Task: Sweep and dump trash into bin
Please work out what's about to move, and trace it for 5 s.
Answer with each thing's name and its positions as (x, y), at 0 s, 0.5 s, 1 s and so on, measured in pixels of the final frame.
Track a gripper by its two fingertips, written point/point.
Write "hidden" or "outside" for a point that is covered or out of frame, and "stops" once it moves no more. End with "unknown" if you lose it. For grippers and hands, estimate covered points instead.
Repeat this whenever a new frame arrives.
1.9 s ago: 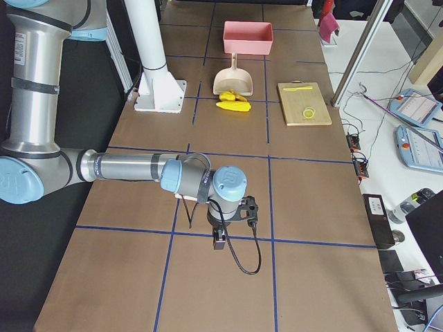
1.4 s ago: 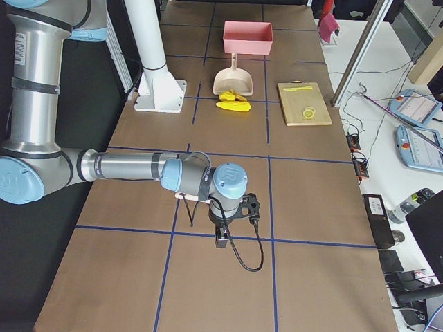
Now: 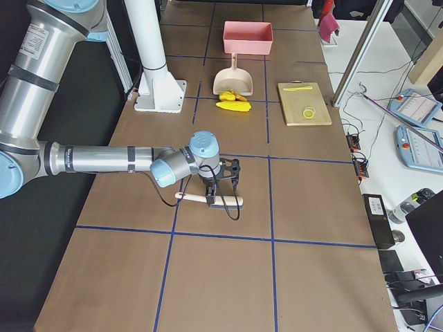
beige hand brush: (212, 201) (212, 201) (212, 201) (212, 201) (211, 199) (211, 196) (211, 194) (212, 194) stops
robot's left gripper: outside/(239, 0) outside/(239, 0) outside/(239, 0) outside/(239, 0) outside/(239, 0) outside outside outside (264, 1)/(255, 6) (264, 20)/(252, 23) (253, 40)/(239, 40)
robot's right gripper: (214, 180)/(213, 201) (207, 182)/(205, 201) (202, 192)/(201, 210) (201, 196)/(200, 209) (200, 200)/(200, 205) (200, 194)/(200, 199) (201, 193)/(200, 198) (201, 194)/(201, 199) (202, 193)/(202, 198) stops

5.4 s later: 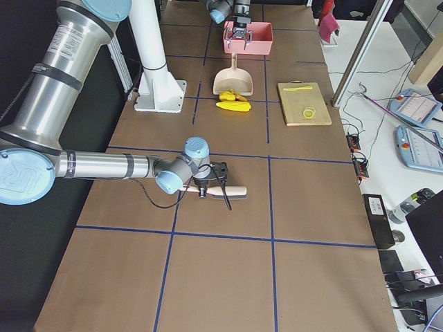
robot's left gripper: (244, 52)/(230, 50) (241, 61)/(227, 60) (241, 66)/(227, 65) (241, 68)/(228, 67) (241, 70)/(228, 69) (240, 71)/(227, 70) (238, 72)/(226, 70) (235, 72)/(229, 72) stops

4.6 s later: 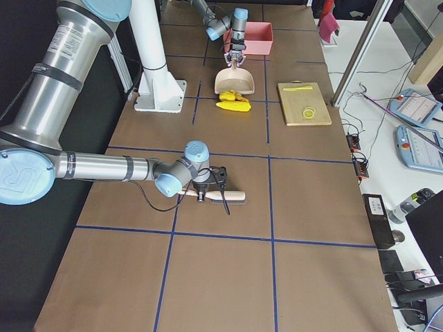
beige hand brush: (214, 196) (214, 197) (213, 197) (213, 198) (213, 198) (213, 198) (214, 197) (216, 176) (217, 153) (213, 132) (209, 111)
robot's right gripper: (203, 196)/(203, 201) (203, 197)/(203, 202) (203, 197)/(203, 202) (203, 197)/(202, 202) (202, 198)/(202, 202) (202, 198)/(202, 203) (203, 196)/(202, 201) (203, 180)/(202, 184) (206, 148)/(205, 152) (204, 119)/(203, 122) (200, 109)/(199, 112)

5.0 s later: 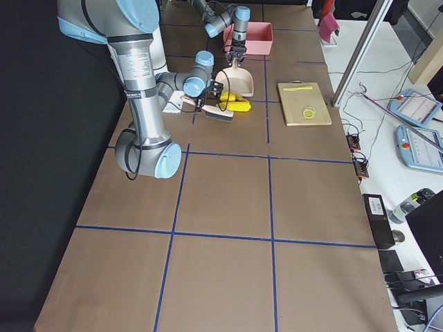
beige hand brush: (209, 110) (212, 107) (214, 106) (216, 105) (219, 104) (220, 102) (222, 100) (223, 97) (222, 94) (222, 90) (222, 87)
yellow toy corn cob: (233, 106) (233, 106) (233, 106) (234, 105) (234, 105) (234, 103) (235, 100) (235, 97) (235, 94) (235, 91) (235, 88)
yellow toy potato: (227, 97) (227, 97) (227, 97) (227, 97) (227, 97) (227, 95) (227, 92) (226, 90) (226, 87) (226, 83) (226, 80)
tan toy ginger root: (239, 98) (239, 98) (239, 98) (239, 98) (239, 98) (241, 97) (244, 95) (246, 94) (247, 90) (248, 87) (248, 83)
robot's right gripper: (200, 109)/(199, 112) (201, 107)/(201, 110) (207, 106)/(206, 109) (210, 109)/(210, 112) (211, 105)/(211, 109) (213, 102)/(212, 105) (213, 100)/(212, 103) (214, 98)/(213, 101) (215, 95)/(215, 98) (215, 90)/(215, 93) (213, 88)/(213, 91)

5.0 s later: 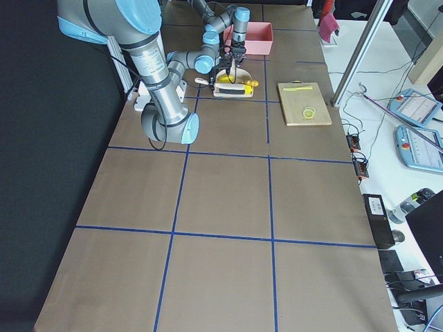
beige hand brush: (221, 86) (220, 84) (219, 82) (218, 81) (219, 82) (220, 83) (221, 88) (222, 97) (223, 101) stops
beige dustpan: (233, 79) (233, 79) (233, 79) (233, 79) (233, 79) (233, 79) (234, 78) (235, 76) (239, 72) (248, 61) (259, 47)
yellow toy corn cob: (235, 88) (234, 86) (234, 85) (233, 84) (233, 84) (233, 84) (234, 84) (235, 83) (240, 77) (248, 65) (258, 50)
yellow toy potato: (226, 80) (225, 79) (225, 78) (224, 78) (224, 78) (224, 78) (225, 78) (225, 76) (229, 71) (237, 60) (247, 46)
tan toy ginger root: (248, 83) (247, 81) (246, 79) (244, 77) (244, 77) (244, 77) (244, 77) (245, 75) (249, 69) (256, 56) (265, 41)
robot's left gripper: (235, 72)/(231, 71) (235, 72)/(230, 71) (235, 72)/(231, 71) (235, 72)/(231, 71) (235, 72)/(231, 71) (235, 72)/(231, 71) (235, 72)/(230, 71) (236, 70)/(231, 70) (239, 66)/(234, 66) (246, 58)/(241, 59) (254, 42)/(249, 43)
robot's right gripper: (213, 88)/(213, 91) (211, 85)/(211, 88) (209, 84)/(208, 87) (209, 82)/(209, 85) (209, 82)/(209, 85) (209, 82)/(209, 85) (214, 90)/(213, 93) (214, 100)/(214, 103) (214, 103)/(213, 106) stops

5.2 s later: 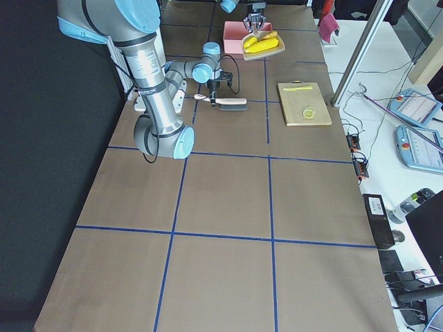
beige dustpan: (262, 43) (266, 28) (268, 18) (266, 14) (264, 10) (263, 8) (263, 7) stops
yellow toy corn cob: (262, 46) (265, 31) (267, 20) (266, 16) (264, 12) (254, 31) hidden hidden hidden hidden hidden
yellow toy potato: (250, 42) (254, 29) (256, 18) (255, 13) (254, 8) (251, 12) (248, 19) (244, 27) (240, 35) stops
tan toy ginger root: (268, 36) (271, 21) (272, 10) (270, 6) (268, 2) (257, 17) hidden hidden hidden hidden hidden
robot's left gripper: (257, 38)/(252, 38) (262, 22)/(258, 23) (260, 11)/(256, 12) (259, 5)/(255, 6) outside outside outside outside outside outside outside

